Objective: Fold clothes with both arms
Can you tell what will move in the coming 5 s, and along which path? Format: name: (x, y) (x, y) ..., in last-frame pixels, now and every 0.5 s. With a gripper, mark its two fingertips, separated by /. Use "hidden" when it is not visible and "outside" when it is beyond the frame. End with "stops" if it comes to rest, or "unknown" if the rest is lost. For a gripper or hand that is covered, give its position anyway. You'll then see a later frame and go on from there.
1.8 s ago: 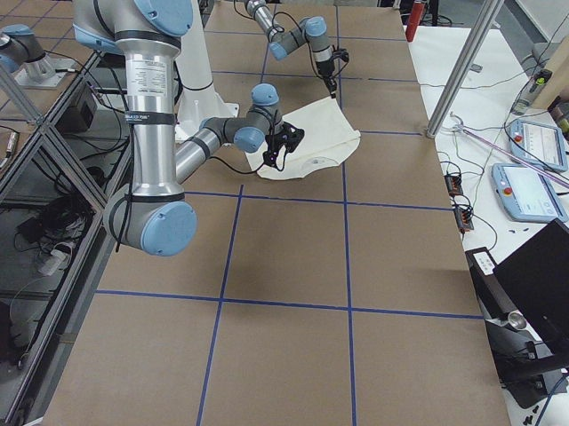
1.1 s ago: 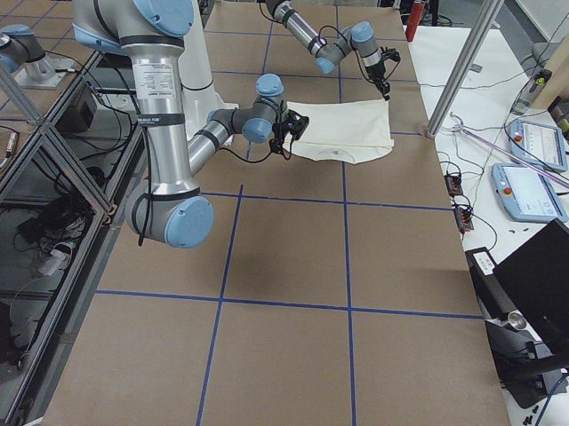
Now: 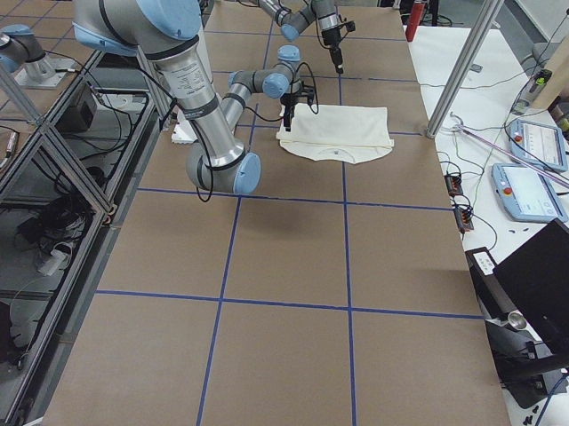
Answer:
robot's left gripper: (339, 73)/(341, 75) (338, 73)/(340, 75) (338, 73)/(340, 75) (337, 74)/(339, 75) (336, 73)/(338, 75) (335, 74)/(337, 75) (333, 72)/(335, 73) (329, 67)/(331, 67) stops
robot's right gripper: (291, 118)/(288, 131) (290, 127)/(290, 139) (287, 131)/(288, 142) (286, 135)/(288, 145) (289, 145)/(292, 155) (290, 151)/(294, 162) (297, 137)/(295, 150) (302, 132)/(291, 146) (302, 133)/(287, 145) (296, 137)/(280, 148) (295, 140)/(279, 150)

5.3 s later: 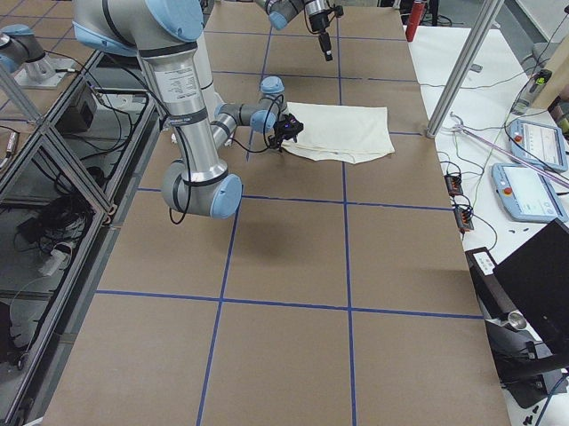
cream-white shirt: (338, 133) (338, 132) (339, 132) (337, 132) (336, 133) (336, 133) (336, 134) (336, 134) (331, 132) (326, 130) (321, 129)
robot's left gripper: (329, 62)/(330, 62) (326, 58)/(327, 58) (324, 58)/(325, 58) (305, 75)/(308, 75) (285, 92)/(290, 94) (280, 97)/(285, 100) (279, 101)/(284, 104) (278, 104)/(282, 107) (279, 108)/(280, 108) (279, 105)/(279, 105) (265, 85)/(265, 85)
robot's right gripper: (295, 142)/(281, 152) (292, 143)/(283, 150) (288, 141)/(287, 141) (285, 131)/(284, 131) (283, 133)/(283, 134) (284, 136)/(283, 136) (285, 138)/(284, 139) (286, 139)/(285, 140) (286, 139)/(286, 140) (286, 140)/(286, 140) (270, 133)/(269, 133)

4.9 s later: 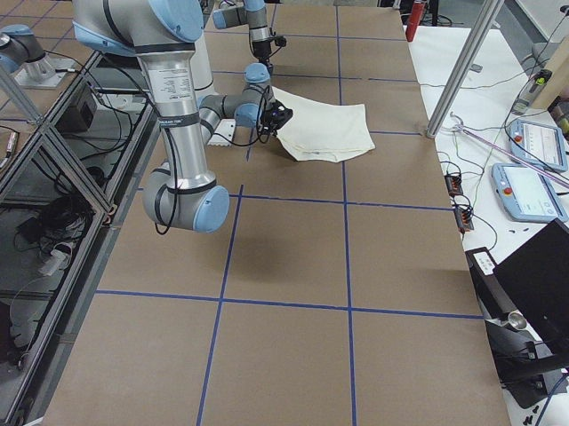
cream-white shirt: (322, 129) (315, 129) (308, 130) (301, 130) (307, 132) (314, 133) stops
robot's left gripper: (268, 87)/(268, 88) (253, 78)/(253, 78) (253, 71)/(253, 72) (283, 75)/(283, 75) (308, 86)/(308, 87) (333, 96)/(334, 97) (335, 91)/(337, 93) (319, 100)/(319, 100) (310, 110)/(310, 110) (298, 109)/(298, 109) (286, 111)/(286, 111)
robot's right gripper: (275, 135)/(275, 135) (244, 120)/(243, 120) (249, 118)/(249, 119) (283, 127)/(283, 128) (312, 140)/(311, 140) (325, 150)/(325, 150) (329, 152)/(329, 152) (330, 149)/(330, 150) stops

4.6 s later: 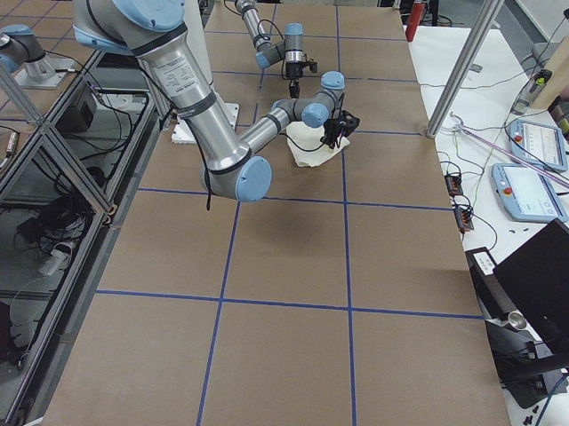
robot's left gripper: (294, 109)/(294, 109) (281, 113)/(281, 113) (264, 116)/(264, 116) (262, 110)/(262, 110) (272, 106)/(272, 106) (284, 108)/(284, 108) (288, 114)/(288, 114) (286, 116)/(286, 116) (283, 116)/(283, 116) (282, 96)/(282, 96) (302, 71)/(302, 71)
robot's right gripper: (332, 148)/(331, 148) (332, 147)/(331, 148) (332, 146)/(331, 147) (341, 140)/(333, 148) (355, 135)/(343, 150) (354, 141)/(342, 156) (352, 143)/(340, 159) (351, 144)/(339, 159) (345, 149)/(334, 165) (332, 165)/(323, 183) (330, 191)/(325, 211)

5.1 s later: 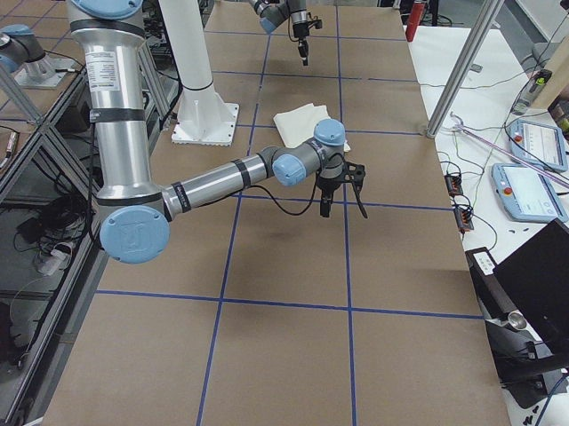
robot's left gripper: (305, 68)/(305, 68) (323, 40)/(323, 41) (327, 12)/(324, 16) (321, 2)/(314, 10) (318, 4)/(312, 11) (319, 4)/(313, 11) (320, 4)/(314, 11) (318, 2)/(312, 10) (319, 3)/(315, 10) stops
robot's right gripper: (330, 194)/(326, 215) (326, 217)/(324, 241) (315, 237)/(316, 263) (307, 248)/(308, 276) (309, 246)/(310, 273) (311, 245)/(312, 273) (312, 243)/(313, 271) (311, 242)/(311, 270) (308, 247)/(309, 275) (303, 250)/(305, 279) (304, 253)/(306, 282)

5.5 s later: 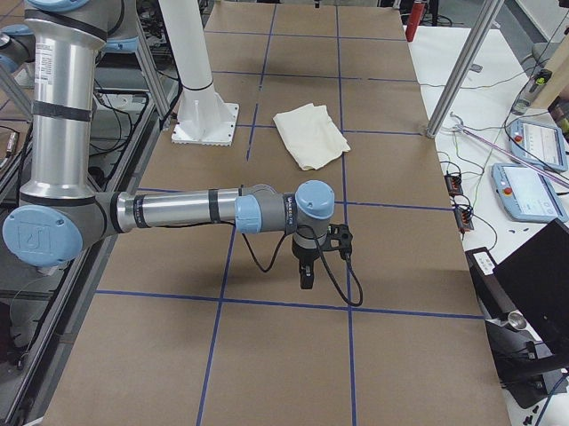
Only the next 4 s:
robot's right gripper: (303, 256)/(305, 285) (302, 256)/(303, 285) (300, 258)/(302, 287) (298, 260)/(300, 288) (298, 260)/(300, 289) (298, 260)/(300, 289) (298, 262)/(299, 290) (296, 270)/(299, 300) (300, 273)/(302, 303)

